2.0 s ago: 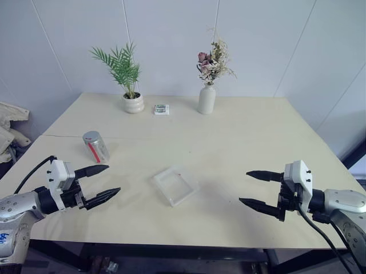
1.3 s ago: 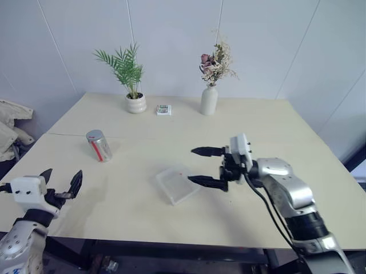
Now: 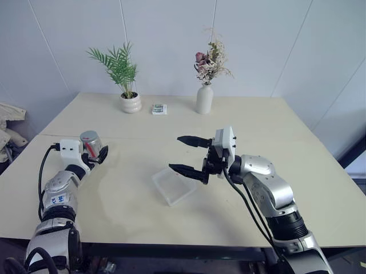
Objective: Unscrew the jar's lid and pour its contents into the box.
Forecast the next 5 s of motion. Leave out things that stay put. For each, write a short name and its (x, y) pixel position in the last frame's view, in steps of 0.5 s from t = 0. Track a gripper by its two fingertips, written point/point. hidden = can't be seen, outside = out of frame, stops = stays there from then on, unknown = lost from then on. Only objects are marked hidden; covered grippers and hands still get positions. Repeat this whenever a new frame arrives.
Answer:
silver jar with red stripe: (94, 148) (95, 148) (96, 147) (112, 152) (148, 166) (159, 168) (160, 168) (161, 170) (162, 174) (163, 179) (162, 178)
round gray lid with red mark: (89, 136) (89, 136) (91, 136) (108, 141) (145, 152) (156, 154) (158, 154) (159, 156) (161, 160) stops
left gripper: (83, 143)/(108, 146) (83, 141)/(106, 143) (85, 140)/(103, 142) (103, 143)/(117, 149) (143, 152)/(150, 166) (154, 154)/(157, 169) (156, 154)/(160, 169) (157, 156)/(162, 170) (159, 159)/(164, 175) (161, 163)/(166, 181) (159, 162)/(164, 180)
right gripper: (177, 138)/(168, 165) (179, 139)/(170, 166) (181, 139)/(171, 165) (175, 140)/(164, 165) (158, 139)/(146, 165) (157, 143)/(142, 164) (159, 144)/(145, 160) (158, 147)/(149, 161) (157, 150)/(155, 169) (156, 154)/(161, 176) (153, 151)/(157, 177)

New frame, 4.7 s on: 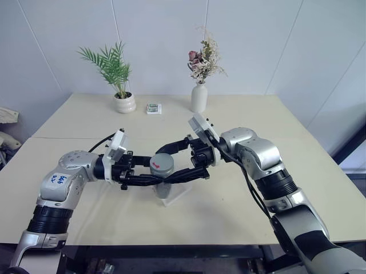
silver jar with red stripe: (162, 179) (162, 177) (161, 176) (162, 175) (162, 174) (162, 173) (165, 172) stops
round gray lid with red mark: (162, 163) (161, 162) (160, 161) (160, 159) (161, 157) (161, 156) (164, 156) stops
left gripper: (160, 162)/(164, 180) (159, 161)/(164, 179) (159, 161)/(164, 178) (159, 160)/(164, 176) (159, 159)/(165, 175) (160, 157)/(165, 174) (162, 157)/(167, 174) stops
right gripper: (155, 153)/(162, 180) (152, 149)/(154, 175) (148, 145)/(146, 169) (170, 139)/(164, 161) (195, 133)/(188, 152) (180, 135)/(174, 157) (158, 142)/(151, 167) (159, 140)/(151, 164) (168, 139)/(160, 162) (180, 137)/(172, 159) (191, 135)/(183, 156)

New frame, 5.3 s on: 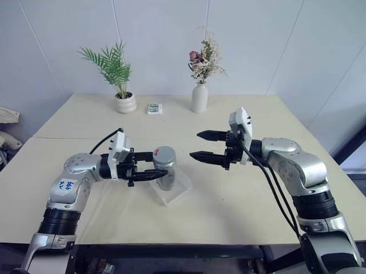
silver jar with red stripe: (165, 170) (165, 170) (166, 170) (166, 170) (166, 170) (165, 171) (162, 172) (161, 166) (158, 160) (140, 142) (128, 139)
round gray lid with red mark: (164, 155) (164, 155) (164, 155) (165, 155) (164, 154) (159, 133) (221, 127) (254, 163) (260, 174) stops
left gripper: (163, 156)/(168, 172) (163, 156)/(168, 172) (163, 156)/(168, 172) (163, 156)/(168, 172) (163, 156)/(169, 172) (163, 157)/(168, 173) (160, 159)/(165, 175) (158, 153)/(164, 168) (155, 148)/(162, 163) (137, 131)/(144, 144) (127, 127)/(133, 140)
right gripper: (197, 135)/(189, 154) (169, 139)/(163, 163) (164, 141)/(158, 164) (159, 143)/(153, 166) (156, 146)/(152, 163) (150, 126)/(145, 139) (218, 119)/(208, 131) (248, 157)/(241, 162) (261, 166)/(244, 170) (249, 136)/(238, 155) (250, 142)/(246, 169)

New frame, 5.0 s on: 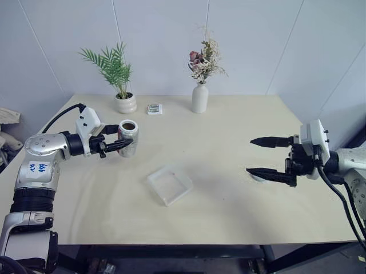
silver jar with red stripe: (128, 139) (149, 141) (170, 143) (180, 147) (182, 142) (165, 136) (145, 142) (151, 139) (161, 133) (171, 126) (175, 141)
left gripper: (127, 127)/(133, 140) (149, 132)/(155, 143) (171, 137)/(177, 146) (182, 142)/(187, 149) (183, 138)/(189, 146) (163, 129)/(172, 137) (140, 131)/(150, 142) (147, 132)/(157, 140) (160, 129)/(169, 135) (172, 126)/(180, 130) (177, 142)/(184, 147)
right gripper: (250, 142)/(246, 169) (244, 142)/(238, 168) (238, 143)/(230, 166) (234, 140)/(225, 162) (234, 135)/(224, 156) (233, 137)/(223, 159) (232, 141)/(223, 164) (231, 142)/(223, 165) (231, 142)/(223, 165) (231, 143)/(222, 166) (229, 141)/(220, 163)

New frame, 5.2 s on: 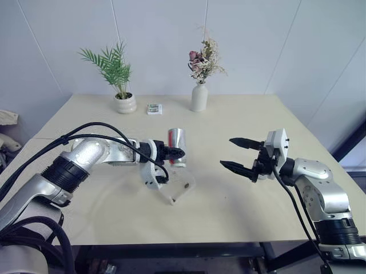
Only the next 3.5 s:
silver jar with red stripe: (177, 148) (137, 133) (105, 134) (90, 150) (88, 154) (88, 154) (88, 154) (85, 155)
left gripper: (179, 148)/(185, 154) (133, 129)/(144, 133) (97, 126)/(111, 130) (79, 144)/(95, 145) (71, 148)/(93, 149) (63, 154)/(89, 159) (75, 164)/(96, 181) (102, 166)/(115, 192)
right gripper: (229, 140)/(220, 162) (217, 137)/(209, 161) (205, 137)/(199, 162) (200, 141)/(193, 166) (200, 143)/(193, 168) (208, 146)/(202, 171) (227, 156)/(222, 181) (238, 163)/(234, 190)

